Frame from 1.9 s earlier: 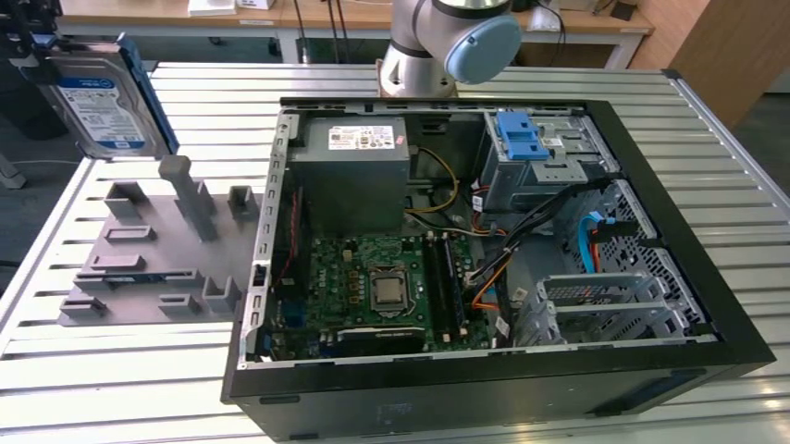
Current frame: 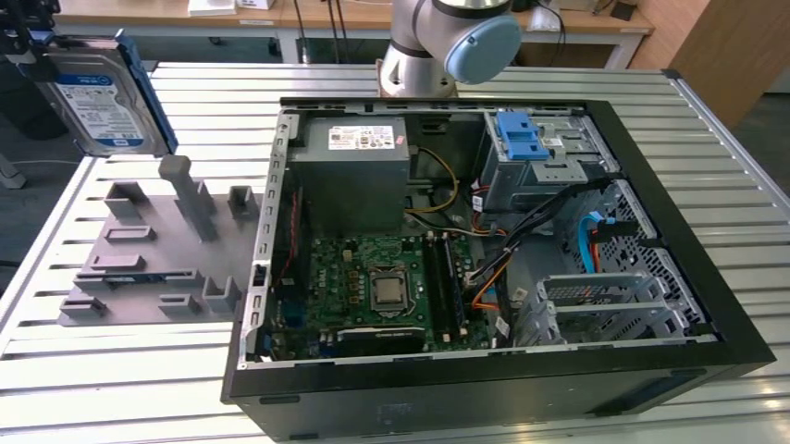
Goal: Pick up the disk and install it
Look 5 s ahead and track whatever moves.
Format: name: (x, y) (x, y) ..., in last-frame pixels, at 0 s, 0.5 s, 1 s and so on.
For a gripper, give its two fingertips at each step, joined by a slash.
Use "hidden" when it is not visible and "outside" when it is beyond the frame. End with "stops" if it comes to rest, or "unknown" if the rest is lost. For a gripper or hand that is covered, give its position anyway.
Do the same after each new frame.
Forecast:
hard disk in blue caddy: (105, 95) (104, 93) (104, 92) (103, 90) (103, 88) (102, 87) (101, 85) stops
gripper: (61, 67)/(49, 81) (60, 66)/(48, 80) (58, 64)/(46, 78) (57, 61)/(45, 76) (56, 59)/(43, 74) (54, 57)/(42, 72) (53, 56)/(41, 70) (53, 54)/(40, 69) stops

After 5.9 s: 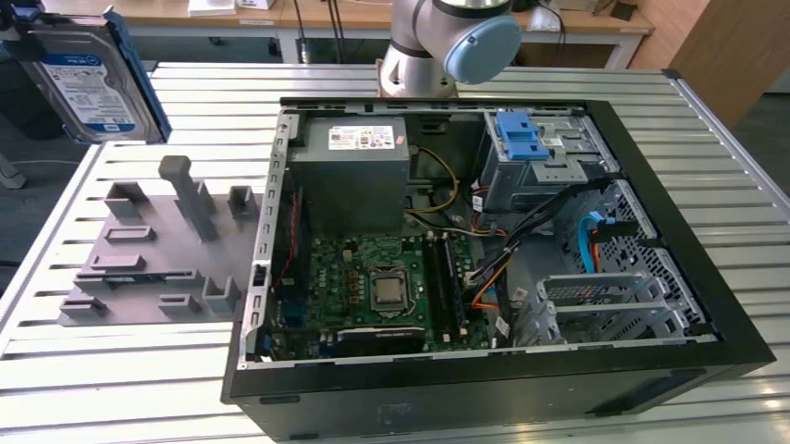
hard disk in blue caddy: (99, 78) (98, 77) (98, 75) (98, 74) (97, 73) (96, 71) (94, 68) (93, 65) (91, 61) (87, 53) (78, 40)
gripper: (48, 47)/(35, 61) (47, 46)/(34, 60) (46, 44)/(33, 59) (45, 43)/(32, 57) (44, 41)/(31, 55) (43, 39)/(30, 53) (41, 36)/(27, 50) (39, 33)/(25, 47) (36, 29)/(23, 43) (30, 19)/(16, 33) (19, 1)/(3, 15)

